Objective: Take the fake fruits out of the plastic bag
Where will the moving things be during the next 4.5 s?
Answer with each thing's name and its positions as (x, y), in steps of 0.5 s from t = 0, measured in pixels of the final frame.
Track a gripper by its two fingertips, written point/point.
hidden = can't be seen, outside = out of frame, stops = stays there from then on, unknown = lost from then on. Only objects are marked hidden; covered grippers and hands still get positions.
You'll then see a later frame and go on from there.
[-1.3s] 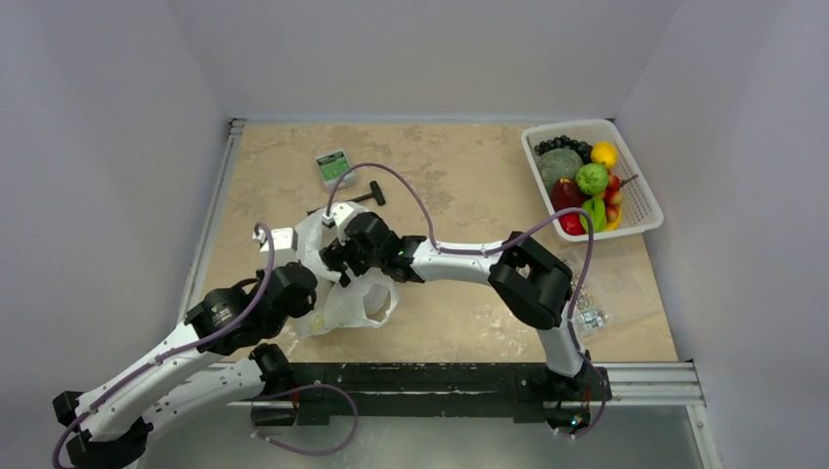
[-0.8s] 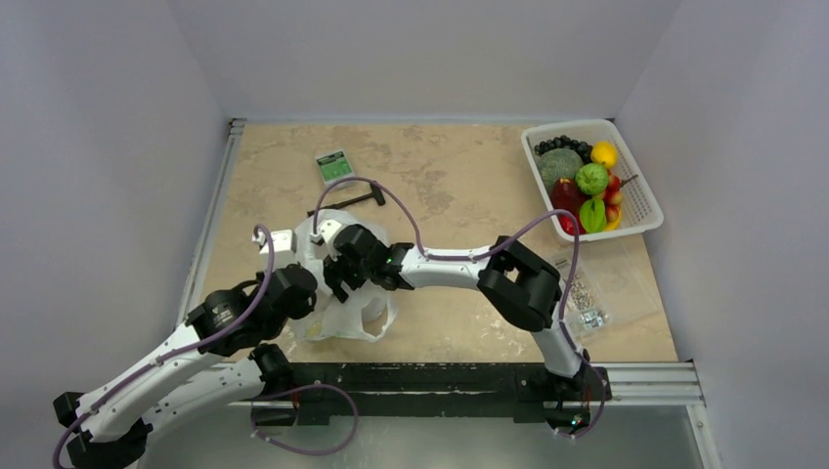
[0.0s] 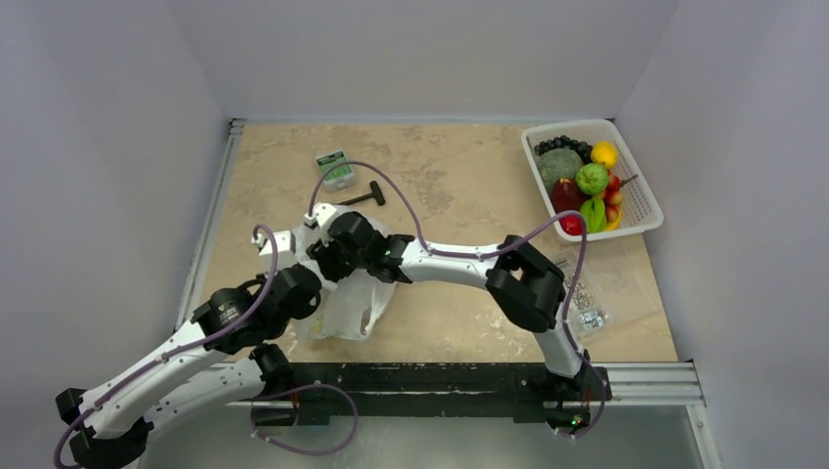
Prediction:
white plastic bag: (341, 276) (343, 270) (343, 266) stops
robot's left gripper: (304, 292)/(304, 292) (290, 291)/(290, 291) (273, 272)/(273, 272) (287, 257)/(287, 257) (299, 262)/(340, 259) (286, 249)/(328, 250) (288, 255)/(329, 258) (287, 259)/(326, 263) (285, 266)/(324, 270) (232, 257)/(269, 263)
robot's right gripper: (318, 270)/(330, 257) (311, 262)/(324, 250) (330, 283)/(342, 270) (388, 199)/(404, 190) (535, 153)/(554, 158) (619, 152)/(636, 163) (633, 176)/(649, 185) (623, 174)/(650, 190) (621, 157)/(654, 177) (557, 147)/(595, 156)

